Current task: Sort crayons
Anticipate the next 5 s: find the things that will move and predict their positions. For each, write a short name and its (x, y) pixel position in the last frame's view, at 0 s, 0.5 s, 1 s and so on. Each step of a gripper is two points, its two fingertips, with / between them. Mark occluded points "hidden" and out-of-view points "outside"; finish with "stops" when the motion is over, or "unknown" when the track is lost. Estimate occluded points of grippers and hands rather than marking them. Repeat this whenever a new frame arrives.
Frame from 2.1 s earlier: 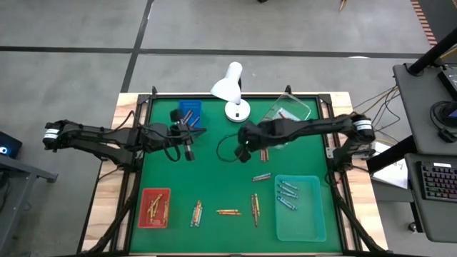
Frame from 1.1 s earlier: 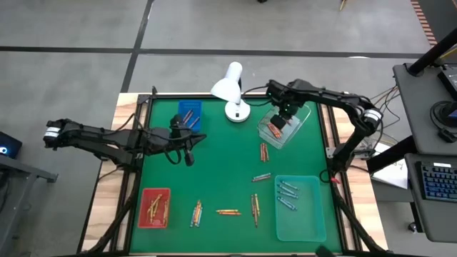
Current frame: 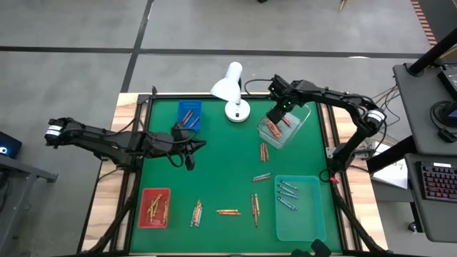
robot's left gripper: (206, 142)/(206, 142) (208, 156)/(208, 156) (216, 178)/(216, 178) (205, 191)/(205, 191) (195, 210)/(195, 210) stops
robot's right gripper: (278, 111)/(281, 109) (268, 117)/(270, 114) (260, 144)/(261, 140) (261, 166)/(262, 161) (260, 178)/(261, 173) (259, 185)/(260, 180) stops

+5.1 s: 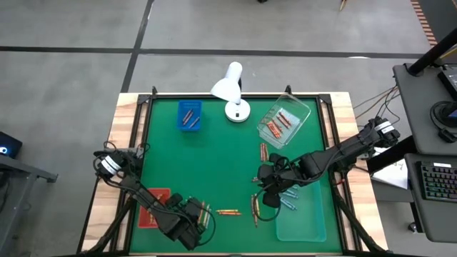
robot's left gripper: (193, 210)/(194, 211) (200, 203)/(200, 203) (214, 184)/(214, 184) (219, 178)/(219, 178) (219, 171)/(219, 171) (220, 166)/(220, 166) (220, 163)/(220, 166) (217, 159)/(218, 167) stops
robot's right gripper: (259, 185)/(260, 180) (256, 189)/(257, 185) (243, 195)/(242, 190) (235, 188)/(234, 182) (222, 176)/(222, 170) (216, 170)/(217, 164) (217, 167)/(217, 166) (246, 166)/(246, 165) (292, 186)/(292, 186) (302, 194)/(303, 193) (294, 192)/(297, 185)

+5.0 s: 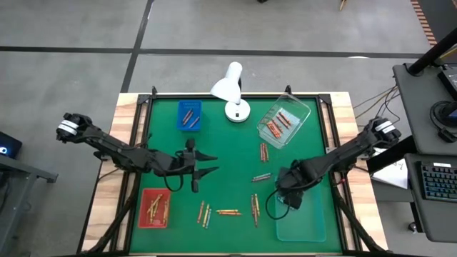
robot's left gripper: (217, 159)/(218, 166) (223, 163)/(224, 170) (239, 167)/(240, 175) (240, 161)/(242, 170) (220, 143)/(222, 153) (203, 135)/(206, 145) (192, 125)/(196, 135) (185, 117)/(189, 126) (183, 111)/(188, 119) stops
robot's right gripper: (294, 192)/(297, 185) (267, 179)/(268, 174) (255, 177)/(255, 173) (253, 159)/(255, 156) (257, 158)/(258, 157) (257, 158)/(257, 158) (254, 160)/(254, 160) (253, 157)/(253, 157) (250, 155)/(251, 155) (249, 156)/(253, 154) (257, 152)/(262, 150)

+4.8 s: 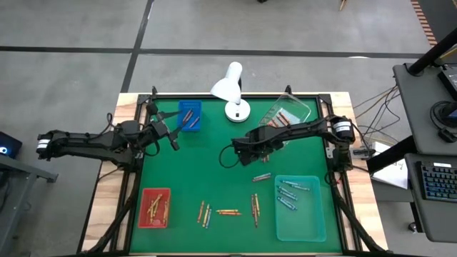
robot's left gripper: (184, 111)/(188, 119) (184, 112)/(189, 120) (184, 111)/(189, 119) (184, 111)/(189, 119) (184, 111)/(189, 119) (184, 111)/(189, 119) (190, 122)/(193, 131) (195, 134)/(195, 134) (200, 133)/(200, 134) stops

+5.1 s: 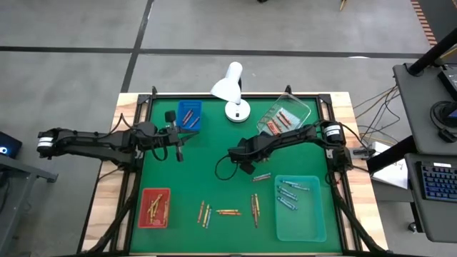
robot's left gripper: (199, 132)/(199, 132) (199, 132)/(199, 132) (199, 130)/(199, 130) (199, 131)/(199, 131) (215, 141)/(215, 144) (233, 141)/(236, 147) (243, 144)/(247, 151) (243, 146)/(247, 152) (243, 148)/(244, 148) (237, 145)/(237, 145) (196, 124)/(196, 124)
robot's right gripper: (256, 152)/(256, 152) (262, 153)/(262, 153) (253, 153)/(253, 153) (253, 150)/(253, 150) (255, 141)/(255, 141) (260, 134)/(260, 134) stops

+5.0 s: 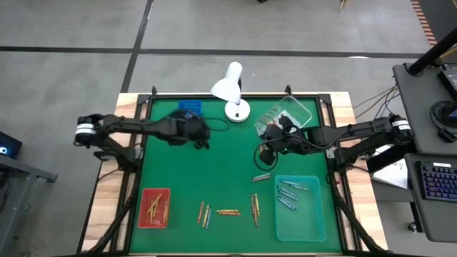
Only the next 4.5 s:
robot's left gripper: (196, 124)/(196, 124) (180, 110)/(180, 110) (178, 108)/(181, 110) (191, 117)/(193, 120) (202, 140)/(204, 143) (201, 145)/(202, 149) (191, 139)/(192, 142) (183, 134)/(184, 138) stops
robot's right gripper: (260, 137)/(260, 137) (260, 137)/(260, 137) (260, 137)/(260, 137) (257, 141)/(257, 141) (250, 152)/(250, 152) (263, 153)/(263, 153) (261, 156)/(261, 156) (263, 153)/(263, 153) (265, 155)/(261, 152) (263, 154)/(260, 152)

